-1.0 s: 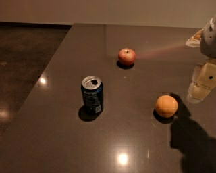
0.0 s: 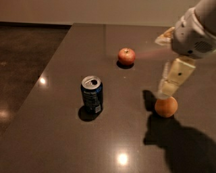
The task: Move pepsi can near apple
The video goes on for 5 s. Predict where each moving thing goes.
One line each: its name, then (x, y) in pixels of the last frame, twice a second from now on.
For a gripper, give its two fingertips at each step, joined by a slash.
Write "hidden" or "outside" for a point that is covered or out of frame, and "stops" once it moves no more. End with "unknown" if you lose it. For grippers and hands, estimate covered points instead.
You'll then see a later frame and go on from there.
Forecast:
blue pepsi can: (92, 95) (92, 95) (92, 95) (92, 95) (92, 95) (97, 89) (101, 84) (110, 76) (125, 65) (131, 62) (135, 63)
robot gripper: (161, 97)/(156, 42) (138, 103)/(132, 49) (114, 109)/(109, 55) (104, 114)/(98, 63) (97, 114)/(91, 68) (99, 103)/(96, 67) (101, 92)/(100, 66) (107, 80)/(108, 61) (122, 67)/(124, 51) (128, 64)/(131, 49) (133, 64)/(136, 49)

